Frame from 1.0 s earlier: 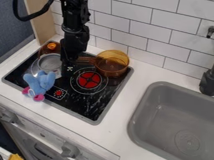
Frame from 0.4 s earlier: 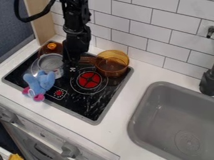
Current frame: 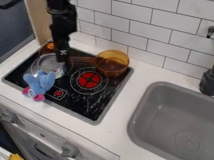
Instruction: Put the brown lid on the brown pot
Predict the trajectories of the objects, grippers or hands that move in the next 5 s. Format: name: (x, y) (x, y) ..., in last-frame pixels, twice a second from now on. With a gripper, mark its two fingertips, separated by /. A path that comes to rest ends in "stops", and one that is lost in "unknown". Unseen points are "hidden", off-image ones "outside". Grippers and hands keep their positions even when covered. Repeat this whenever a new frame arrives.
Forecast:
brown transparent lid: (53, 51) (53, 51) (53, 51) (53, 52) (55, 50) (59, 46) (63, 42) (73, 40) (103, 46) (117, 57) (115, 59)
black robot gripper: (61, 61)/(66, 49) (52, 49)/(51, 39) (50, 49)/(49, 39) (50, 51)/(50, 42) (51, 51)/(51, 44) (56, 47)/(55, 41) (60, 42)/(58, 37) (69, 39)/(67, 35) (98, 44)/(98, 40) (112, 55)/(113, 50) (111, 58)/(112, 53)

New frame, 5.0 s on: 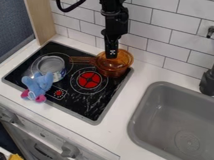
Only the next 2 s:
black robot gripper: (111, 58)/(112, 53) (109, 58)/(110, 53) (106, 59)/(109, 52) (104, 61)/(108, 49) (102, 54)/(106, 43)

